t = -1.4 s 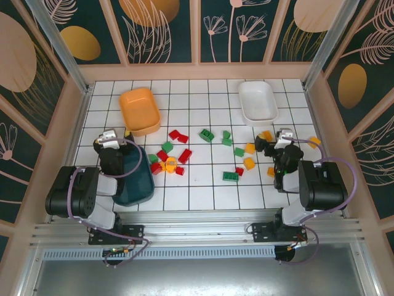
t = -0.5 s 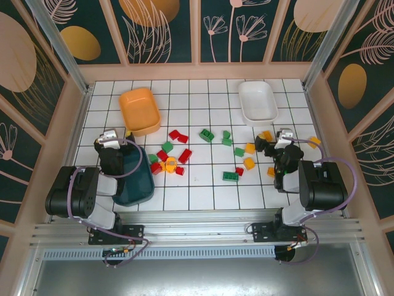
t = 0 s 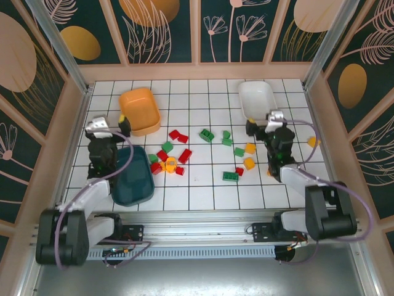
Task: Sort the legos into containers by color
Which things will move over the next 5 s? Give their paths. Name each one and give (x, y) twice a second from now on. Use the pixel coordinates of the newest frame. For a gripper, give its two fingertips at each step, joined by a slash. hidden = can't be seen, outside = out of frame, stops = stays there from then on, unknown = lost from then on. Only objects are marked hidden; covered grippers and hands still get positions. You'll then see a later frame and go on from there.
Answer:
dark teal container: (132, 175) (130, 176) (128, 176) (126, 176) (146, 147) (167, 118) (182, 102) (189, 106) stops
white container: (258, 103) (258, 103) (258, 103) (258, 103) (258, 103) (258, 103) (258, 103) (258, 103) (258, 103) (254, 102) (241, 103)
robot's left gripper: (97, 121)/(120, 116) (98, 130)/(108, 119) (137, 157)/(149, 150) (139, 157)/(142, 156) (142, 145)/(143, 145) (185, 75)/(186, 75) (195, 90)/(196, 90) (200, 90)/(205, 89) (191, 87)/(203, 85) (149, 106)/(162, 103) (156, 102)/(164, 100)
robot's right gripper: (252, 119)/(274, 117) (266, 107)/(277, 115) (253, 116)/(263, 123) (253, 117)/(264, 124) (254, 116)/(264, 124) (262, 111)/(273, 119) (265, 111)/(276, 119) (264, 113)/(275, 121) (271, 100)/(285, 107) (267, 108)/(275, 111) (256, 110)/(257, 111)

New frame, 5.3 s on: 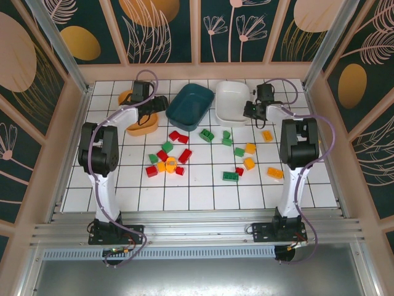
orange container: (139, 112) (141, 111) (144, 110) (146, 110) (148, 109) stops
white container: (232, 104) (227, 104) (221, 104) (219, 104) (220, 104) stops
robot's left gripper: (156, 105)/(164, 103) (135, 107)/(138, 105) (147, 107)/(147, 106) (162, 106)/(163, 106) (160, 106)/(163, 105) (146, 87)/(158, 82) (160, 115)/(170, 110) (164, 117)/(174, 113) stops
robot's right gripper: (247, 112)/(249, 112) (234, 108)/(236, 108) (233, 108)/(234, 109) (235, 112)/(236, 112) (235, 113)/(239, 113) (242, 101)/(251, 104) (311, 124)/(323, 136) (315, 132)/(326, 145) (311, 132)/(321, 143) (310, 132)/(320, 143) (308, 134)/(318, 144)

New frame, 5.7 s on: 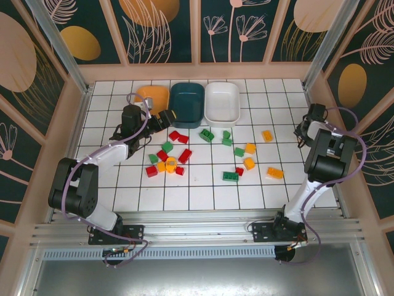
large green lego brick: (206, 135) (206, 135) (206, 135) (206, 135) (206, 135) hidden hidden hidden (190, 113) (189, 113) (187, 112)
robot's left gripper: (164, 119)/(174, 114) (164, 122)/(174, 117) (160, 128)/(170, 123) (158, 131)/(168, 126) (154, 143)/(165, 137) (146, 150)/(159, 142) (150, 144)/(162, 138) (150, 144)/(161, 138) (142, 150)/(153, 143) (143, 165)/(155, 159) (147, 173)/(159, 168)
robot's right gripper: (301, 134)/(308, 140) (282, 129)/(288, 133) (259, 116)/(266, 118) (227, 96)/(234, 97) (214, 99)/(226, 100) (202, 135)/(215, 131) (205, 139)/(216, 135) (203, 136)/(209, 133) (197, 131)/(203, 128) (186, 101)/(192, 99) (184, 106)/(193, 102)

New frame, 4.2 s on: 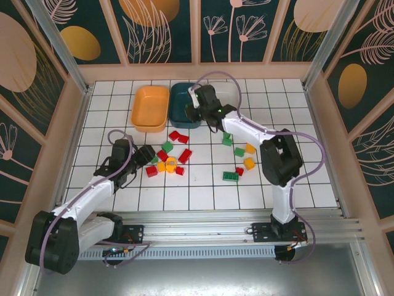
red square lego brick: (151, 171) hidden hidden hidden hidden hidden hidden (161, 109) stops
robot's left gripper: (140, 157)/(151, 150) (144, 168)/(156, 161) (146, 173)/(157, 168) (148, 171)/(155, 168) (148, 139)/(155, 136) (150, 106)/(157, 102) (151, 110)/(164, 104) (150, 121)/(164, 111) (153, 138)/(166, 130) (146, 140)/(161, 133) (146, 146)/(160, 137)
robot's right gripper: (190, 111)/(196, 109) (185, 104)/(191, 102) (185, 108)/(195, 105) (187, 109)/(198, 105) (222, 113)/(235, 113) (243, 125)/(257, 129) (245, 138)/(260, 142) (244, 146)/(259, 150) (245, 147)/(256, 151) (249, 142)/(256, 145) (227, 107)/(234, 108)

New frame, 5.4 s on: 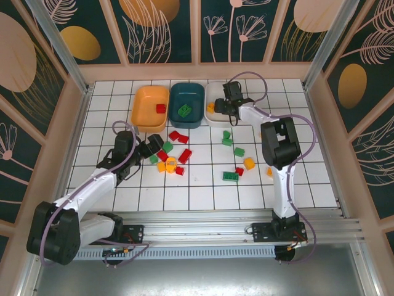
small green lego brick: (153, 158) (153, 158) hidden hidden hidden hidden (195, 117) stops
robot's left gripper: (144, 149)/(160, 140) (144, 158)/(157, 151) (147, 159)/(158, 155) (147, 158)/(153, 155) (163, 119)/(169, 117) (182, 108)/(191, 105) (176, 123)/(189, 121) (182, 147)/(197, 150) (183, 154)/(191, 156) (187, 141)/(192, 142) (148, 106)/(153, 104)
robot's right gripper: (219, 106)/(228, 107) (217, 104)/(229, 105) (217, 118)/(229, 118) (219, 115)/(231, 116) (228, 120)/(240, 121) (231, 119)/(244, 121) (233, 119)/(246, 121) (234, 125)/(248, 127) (236, 128)/(250, 130) (236, 126)/(250, 129) (252, 127)/(266, 133)

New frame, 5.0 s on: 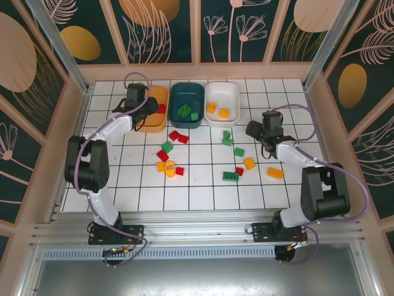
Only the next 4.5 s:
yellow rectangular lego brick: hidden hidden hidden hidden hidden (269, 136) (265, 134) hidden (216, 110) (216, 110)
robot's left gripper: (149, 106)/(153, 104) (147, 112)/(158, 107) (147, 112)/(159, 106) (150, 124)/(161, 117) (151, 125)/(162, 118) (152, 125)/(163, 118) (151, 138)/(162, 131) (157, 153)/(171, 149) (175, 148)/(189, 148) (214, 146)/(229, 150)
robot's right gripper: (252, 127)/(266, 133) (248, 138)/(262, 144) (257, 131)/(272, 137) (260, 137)/(275, 141) (270, 130)/(284, 135) (267, 133)/(274, 135) (247, 118)/(252, 119) (218, 101)/(224, 102) (218, 104)/(229, 105) (252, 121)/(264, 126)

